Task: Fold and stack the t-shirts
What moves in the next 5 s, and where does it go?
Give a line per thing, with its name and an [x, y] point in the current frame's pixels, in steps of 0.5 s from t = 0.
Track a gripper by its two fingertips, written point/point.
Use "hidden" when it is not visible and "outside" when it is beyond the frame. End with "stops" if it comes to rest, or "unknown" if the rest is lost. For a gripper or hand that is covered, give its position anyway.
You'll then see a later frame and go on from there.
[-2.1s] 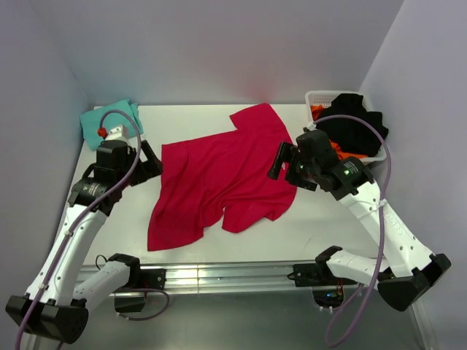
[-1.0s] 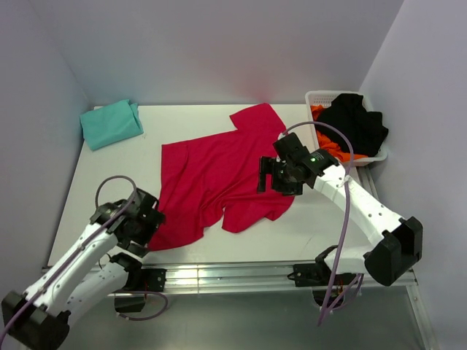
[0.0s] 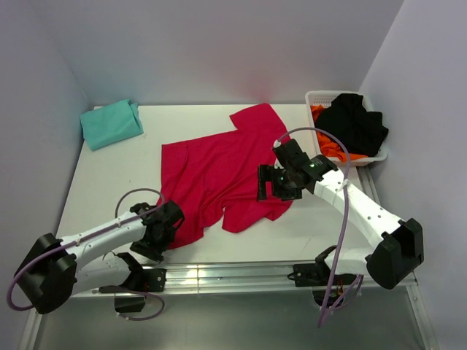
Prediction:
red t-shirt: [223, 177] [223, 177] [223, 176] [222, 175] [222, 174] [222, 174] [227, 171] [233, 179] [226, 196] [218, 196] [212, 178]
robot's left gripper: [161, 259]/[170, 241] [168, 245]/[170, 241] [168, 239]/[168, 239] [163, 220]/[163, 220] [156, 223]/[156, 223] [151, 226]/[151, 226] [123, 135]/[123, 135] [79, 123]/[79, 123] [143, 109]/[143, 109] [152, 124]/[154, 122] [122, 111]/[139, 93]
robot's right gripper: [257, 200]/[280, 199] [256, 198]/[279, 197] [254, 200]/[277, 200] [244, 231]/[267, 233] [228, 216]/[249, 220] [246, 221]/[246, 221] [281, 124]/[281, 124] [371, 128]/[371, 128] [296, 95]/[296, 95] [245, 90]/[267, 97] [264, 99]/[285, 108]

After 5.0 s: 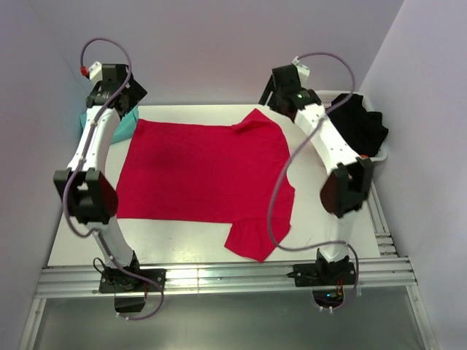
robot's left gripper: [121, 113]/[139, 94] [151, 158]/[168, 143] [146, 165]/[164, 150] [141, 174]/[159, 158] [133, 179]/[153, 163] [132, 177]/[153, 160] [134, 168]/[157, 153] [152, 202]/[169, 192] [150, 207]/[166, 196] [146, 205]/[163, 194] [137, 214]/[151, 200]
robot's right gripper: [265, 101]/[285, 110] [249, 130]/[249, 130] [243, 127]/[243, 127] [243, 127]/[243, 127] [247, 96]/[257, 112] [267, 81]/[280, 97] [273, 151]/[296, 161] [269, 246]/[295, 247] [262, 255]/[287, 258] [259, 254]/[273, 256] [269, 249]/[271, 250]

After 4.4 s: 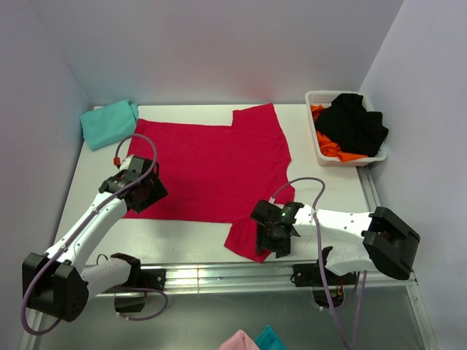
red t-shirt: [212, 176] [213, 176] [214, 176] [215, 175] [216, 174] [217, 174] [217, 174] [217, 174] [217, 172] [217, 167] [216, 158]
robot's left gripper: [147, 206]/[163, 195] [139, 211]/[153, 198] [125, 224]/[132, 208] [132, 229]/[137, 217] [131, 237]/[136, 225] [125, 219]/[130, 208] [129, 224]/[133, 213] [131, 230]/[134, 221] [131, 222]/[131, 222] [132, 204]/[132, 204] [132, 172]/[132, 172]
robot's right gripper: [258, 254]/[276, 256] [267, 250]/[269, 251] [283, 241]/[284, 241] [287, 230]/[288, 230] [292, 225]/[292, 225] [294, 224]/[294, 225] [295, 225]/[295, 225] [295, 225]/[295, 225] [295, 225]/[296, 225] [295, 208]/[295, 209] [282, 175]/[282, 175]

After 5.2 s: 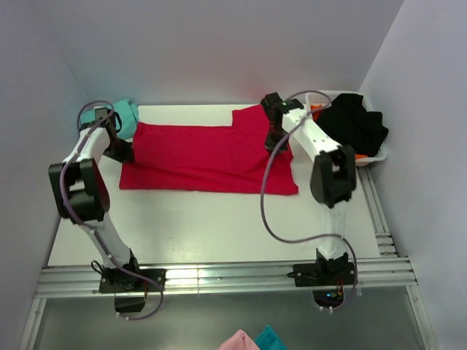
robot's left gripper: [132, 161]/[133, 160] [126, 163]/[138, 144] [127, 186]/[139, 167] [123, 182]/[136, 163] [123, 186]/[137, 168] [120, 188]/[135, 170] [119, 189]/[134, 171] [120, 189]/[135, 171] [123, 188]/[137, 170] [125, 191]/[139, 173] [127, 196]/[141, 178]
robot's right gripper: [273, 157]/[274, 157] [272, 146]/[288, 151] [271, 162]/[275, 163] [261, 165]/[269, 168] [262, 165]/[270, 167] [263, 168]/[268, 170] [264, 162]/[264, 162] [240, 143]/[256, 152] [243, 139]/[260, 150] [249, 140]/[266, 150] [251, 152]/[267, 161]

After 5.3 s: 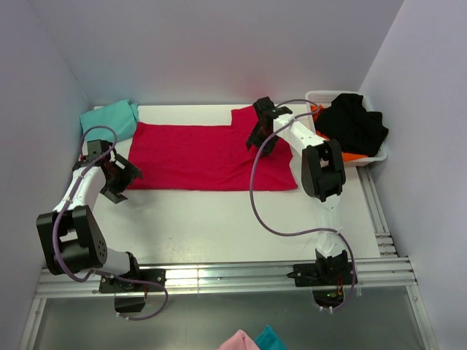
robot's left gripper: [127, 197]/[141, 179] [126, 198]/[141, 180] [125, 198]/[140, 180] [125, 199]/[140, 181] [125, 198]/[140, 180] [127, 198]/[141, 181] [127, 198]/[141, 180] [128, 200]/[142, 181] [129, 201]/[141, 182] [129, 187]/[139, 171] [134, 178]/[134, 178]
robot's right gripper: [249, 150]/[260, 157] [249, 151]/[259, 157] [250, 153]/[260, 158] [251, 156]/[259, 160] [254, 153]/[254, 153] [235, 136]/[246, 143] [236, 121]/[250, 129] [270, 171]/[285, 180] [271, 186]/[285, 194] [276, 180]/[288, 188] [283, 184]/[283, 184]

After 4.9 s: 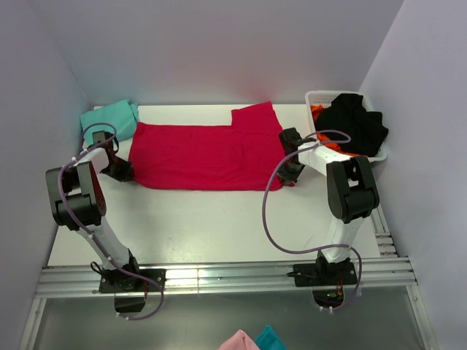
red t-shirt: [215, 153] [220, 160] [226, 181] [230, 197] [228, 200] stops
robot's left gripper: [133, 179]/[134, 178] [136, 185]/[136, 185] [137, 200]/[137, 200] [137, 218]/[139, 214] [123, 176]/[138, 153] [138, 151]/[153, 133] [140, 169]/[156, 151] [138, 172]/[154, 153] [138, 174]/[153, 155] [140, 170]/[156, 154] [141, 166]/[156, 151]
robot's right gripper: [283, 184]/[283, 184] [289, 192]/[289, 192] [300, 214]/[300, 214] [304, 229]/[311, 234] [298, 179]/[316, 191] [273, 128]/[289, 135] [285, 127]/[298, 134] [281, 136]/[290, 140] [285, 139]/[285, 139] [287, 148]/[287, 148] [289, 155]/[289, 155]

